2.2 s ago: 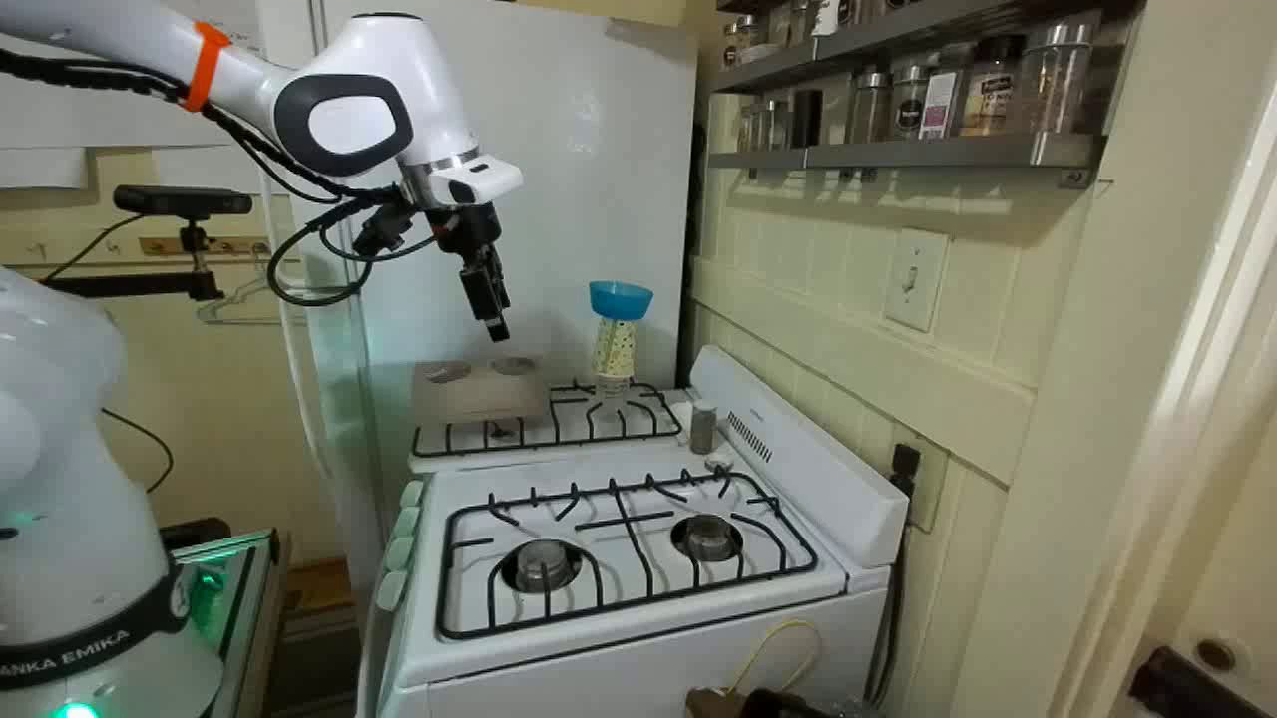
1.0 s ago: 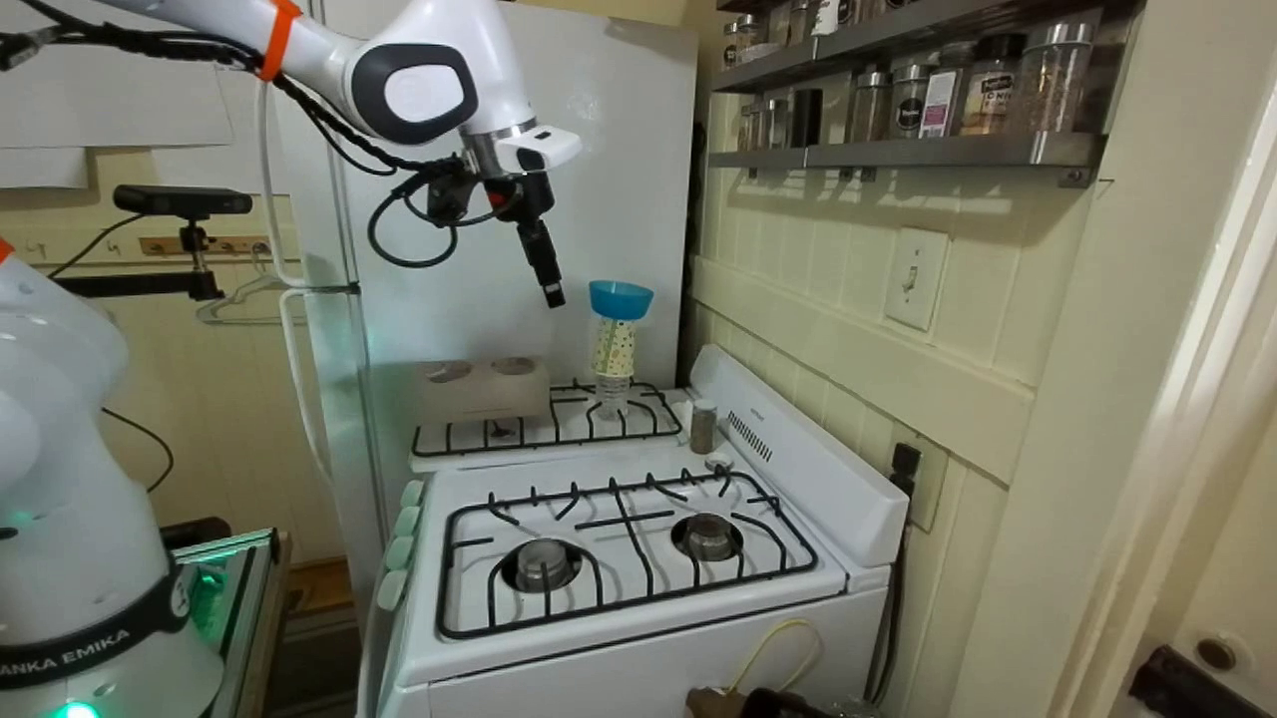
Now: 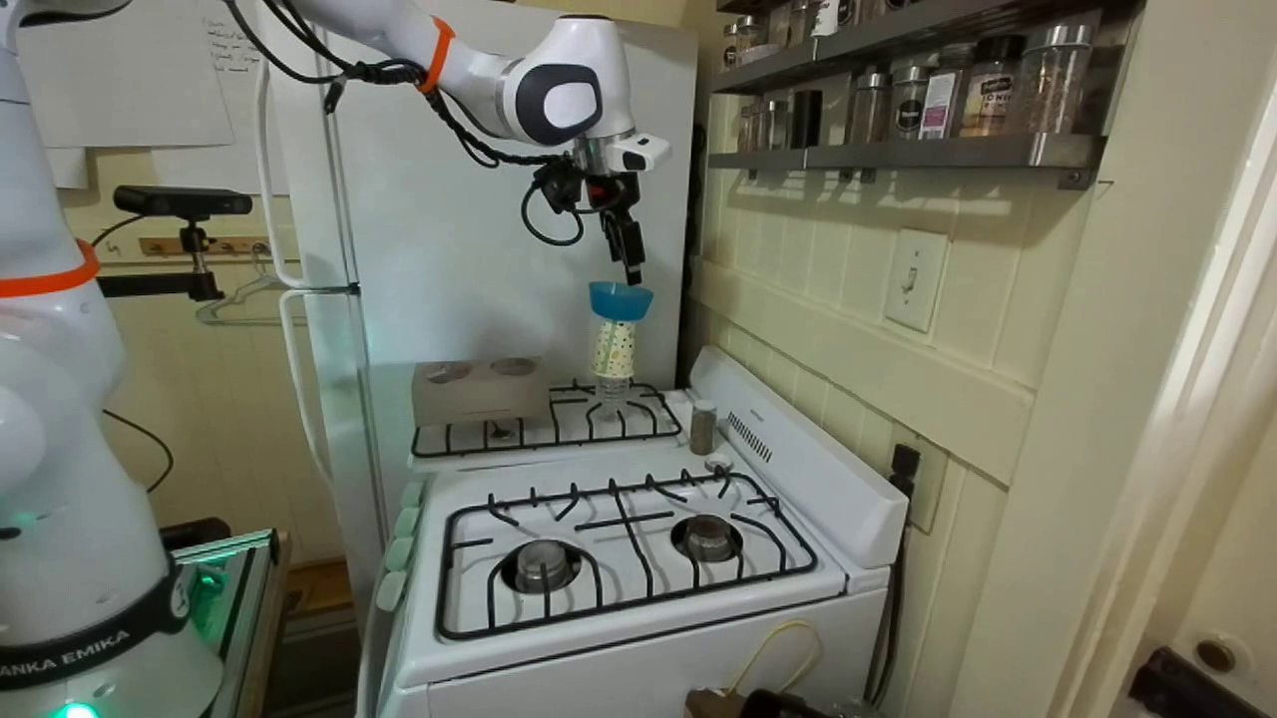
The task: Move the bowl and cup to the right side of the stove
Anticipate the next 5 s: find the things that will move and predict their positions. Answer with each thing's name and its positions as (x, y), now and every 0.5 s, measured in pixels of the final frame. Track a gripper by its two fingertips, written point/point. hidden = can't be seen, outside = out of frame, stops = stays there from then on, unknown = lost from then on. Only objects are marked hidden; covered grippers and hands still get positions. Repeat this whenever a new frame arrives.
blue bowl: (620, 301) (620, 301) (620, 301) (621, 300) (633, 290) (653, 288) (684, 362) (716, 436) (724, 466) (720, 474) (710, 485)
gripper: (635, 284)/(619, 263) (631, 307)/(619, 283) (637, 312)/(626, 287) (635, 317)/(630, 304) (637, 304)/(636, 303) (656, 297)/(655, 296) (652, 399)/(654, 398) (668, 498)/(670, 497) (687, 468)/(689, 466) (690, 489)/(692, 488) (674, 499)/(691, 487)

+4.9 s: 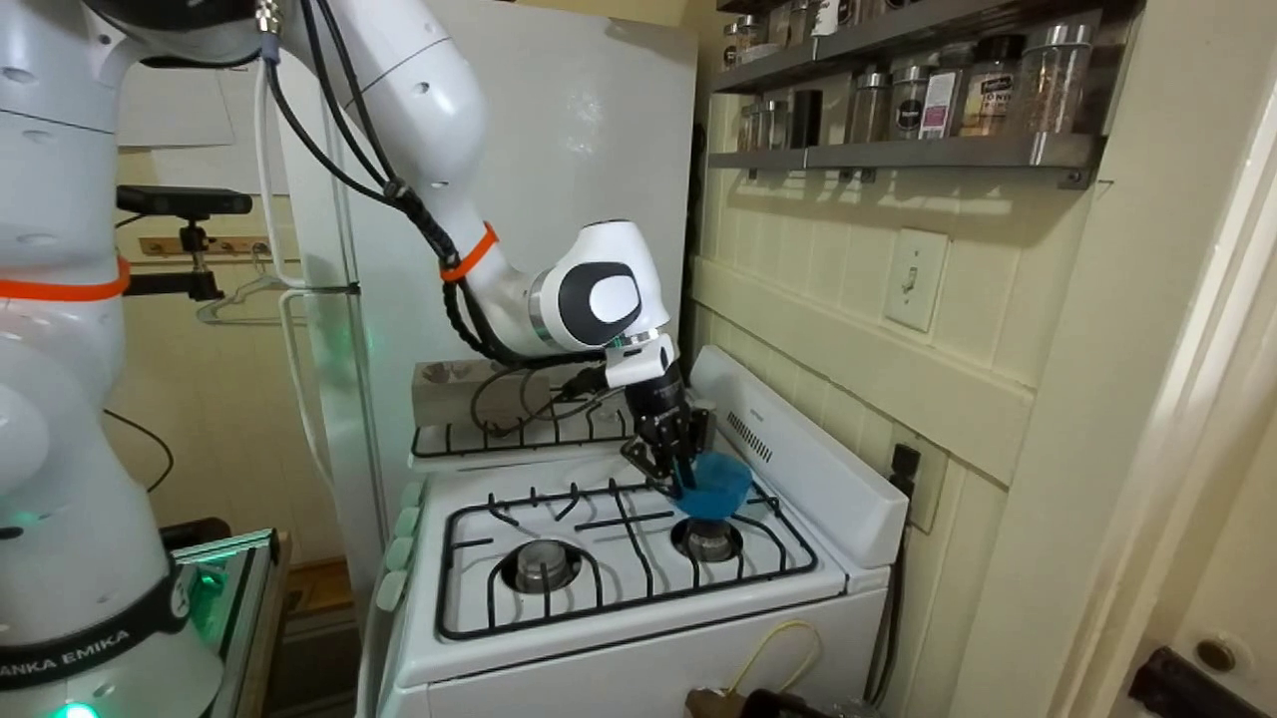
speckled paper cup: hidden hidden (615, 345) (615, 345) (615, 345) (615, 345) (615, 345) (615, 345) (615, 345) (617, 343) (619, 312)
gripper: (679, 496)/(690, 489) (671, 477)/(708, 451) (628, 345)/(655, 312) (619, 305)/(626, 274) (623, 306)/(628, 275) (624, 315)/(614, 286) (618, 326)/(603, 300) (618, 319)/(601, 296) (630, 332)/(610, 313) (629, 335)/(615, 322) (629, 300)/(615, 290)

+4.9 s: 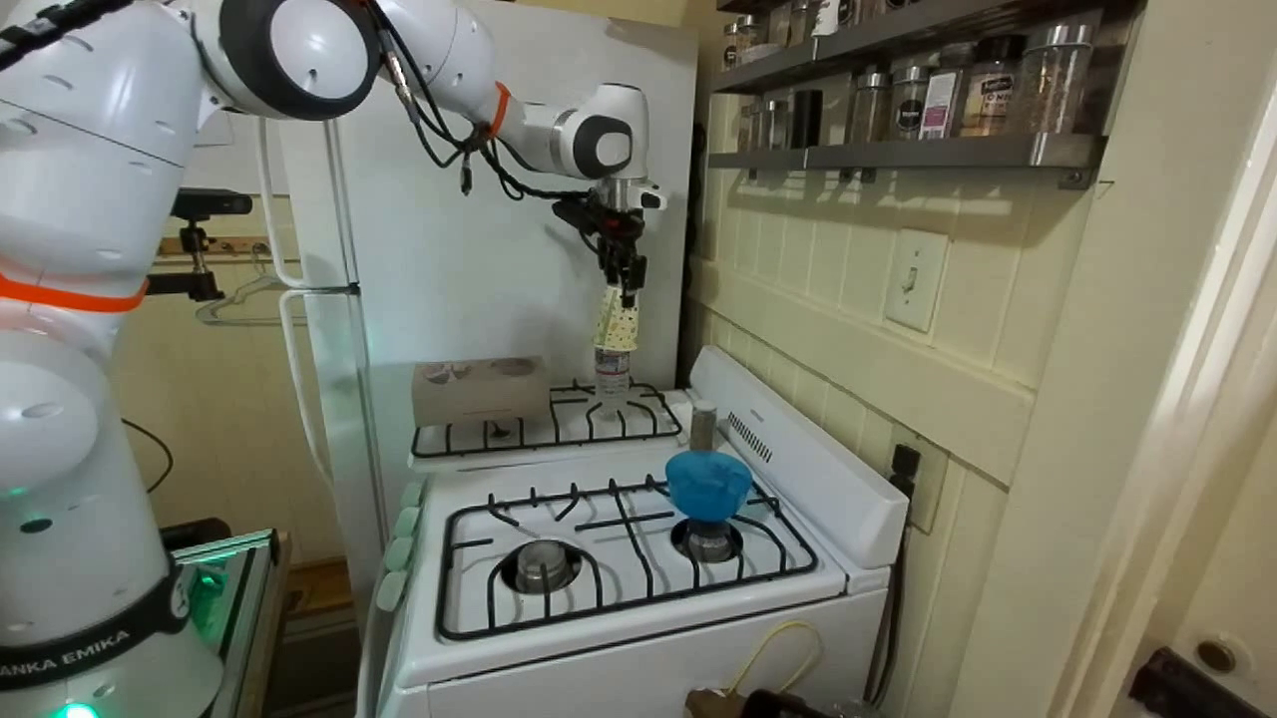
speckled paper cup: (617, 319) (638, 270) (682, 283) (636, 274) (635, 314) (668, 339) (684, 366) (701, 394) (705, 411) (714, 426) (712, 436)
gripper: (629, 307)/(614, 297) (645, 253)/(633, 243) (681, 271)/(675, 254) (628, 269)/(621, 247) (631, 311)/(631, 286) (650, 330)/(661, 301) (643, 328)/(658, 298) (678, 395)/(697, 363) (695, 396)/(710, 370) (709, 411)/(725, 387) (706, 423)/(720, 401)

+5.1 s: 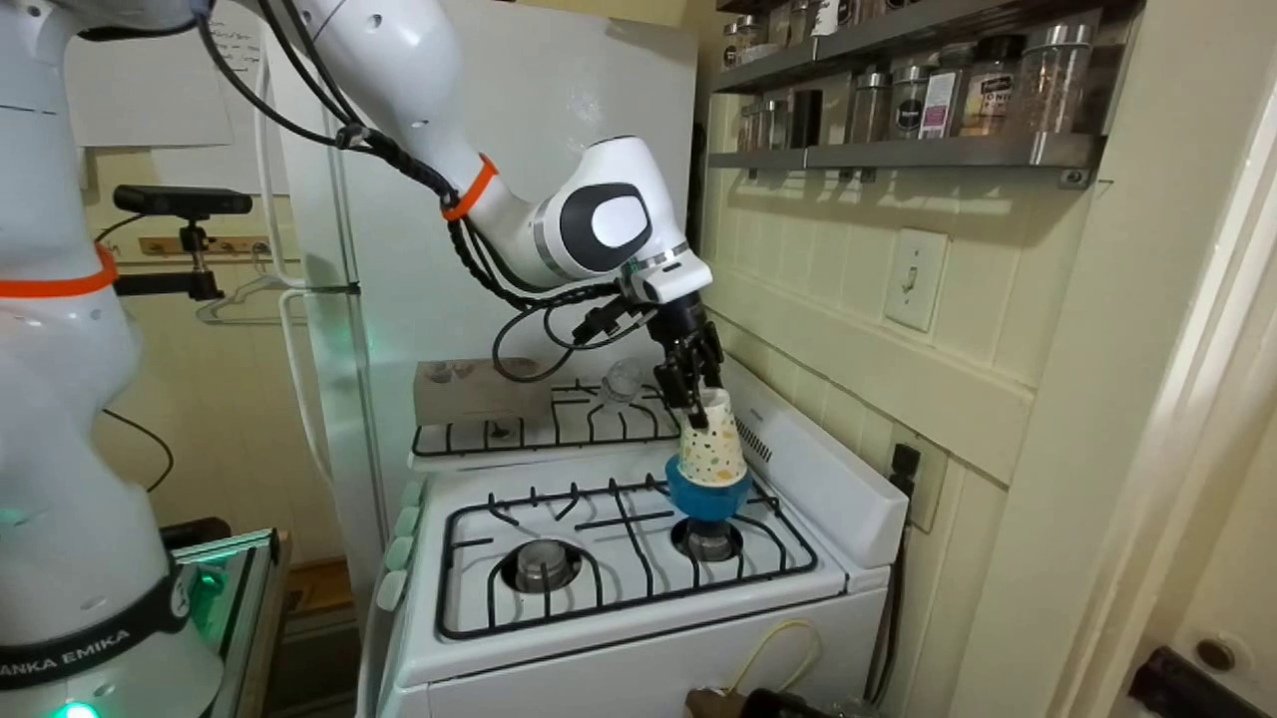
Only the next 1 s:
gripper: (703, 426)/(718, 402) (692, 423)/(712, 391) (661, 365)/(666, 332)

